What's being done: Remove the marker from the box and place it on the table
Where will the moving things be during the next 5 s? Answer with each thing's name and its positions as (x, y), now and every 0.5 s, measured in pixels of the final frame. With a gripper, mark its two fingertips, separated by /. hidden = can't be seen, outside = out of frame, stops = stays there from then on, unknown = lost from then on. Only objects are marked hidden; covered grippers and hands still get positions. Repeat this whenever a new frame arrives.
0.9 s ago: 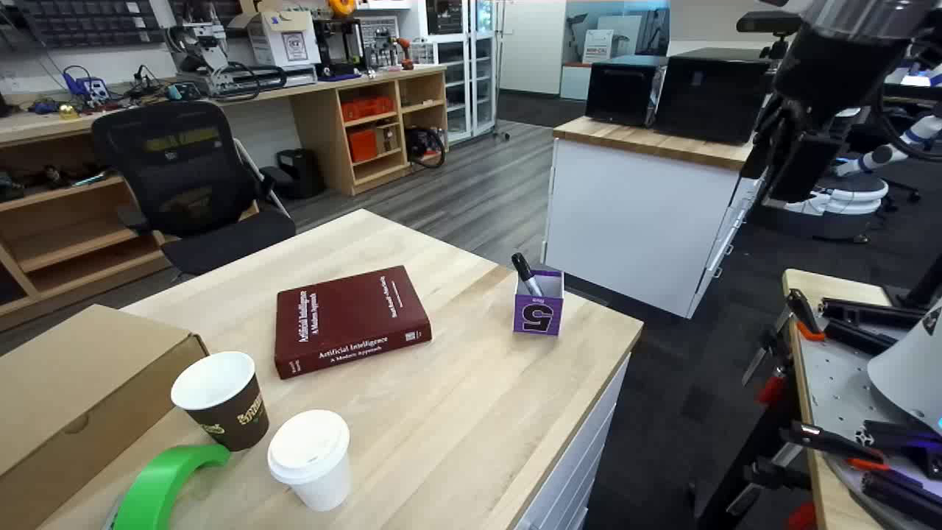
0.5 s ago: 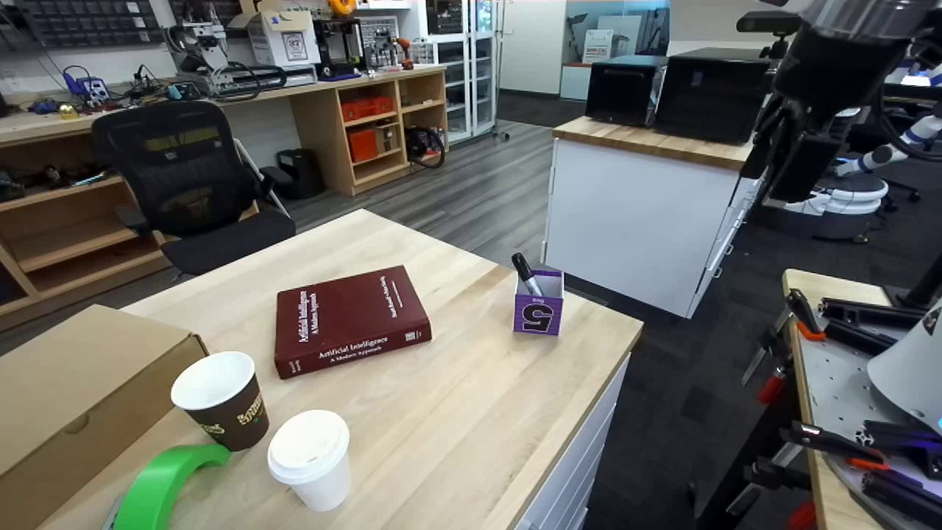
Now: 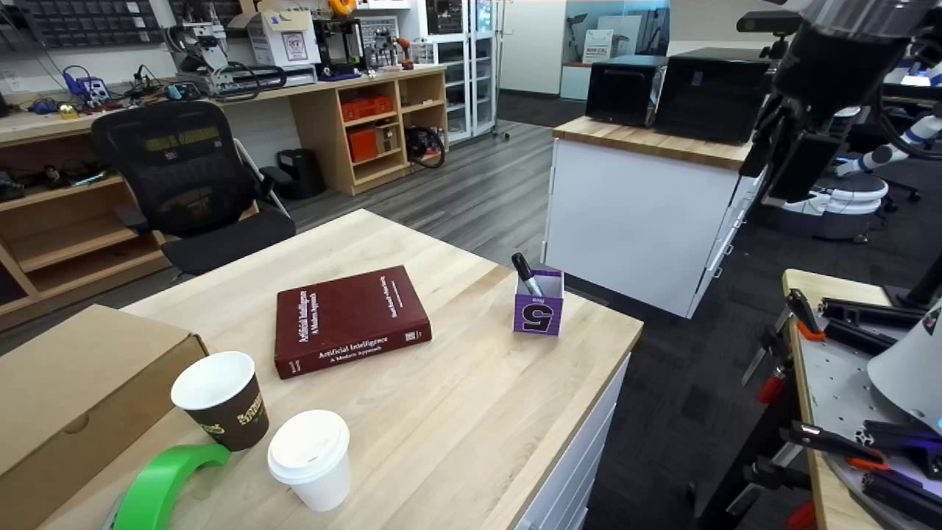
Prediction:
gripper: (745, 175)/(752, 216) (712, 163)/(712, 197) (648, 170)/(638, 199) (607, 183)/(593, 208) (604, 185)/(590, 210) (583, 209)/(566, 232) (560, 223)/(543, 246) (541, 230)/(525, 252) (537, 246)/(521, 267) (533, 255)/(518, 274) (524, 264)/(517, 274)

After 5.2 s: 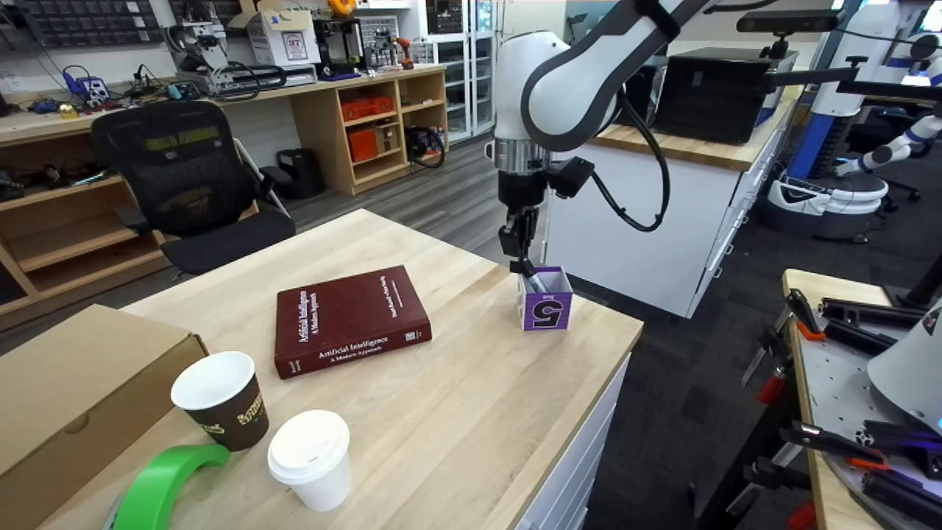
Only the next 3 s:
gray marker with black cap: (540, 290) (541, 277) (540, 249) (538, 272) (534, 298) (529, 327) (524, 355)
gripper: (522, 264)/(517, 270) (524, 253)/(520, 259) (520, 222)/(516, 228) (507, 229)/(505, 237) (500, 291)/(499, 300) (496, 320)/(495, 329) (497, 326)/(497, 339)

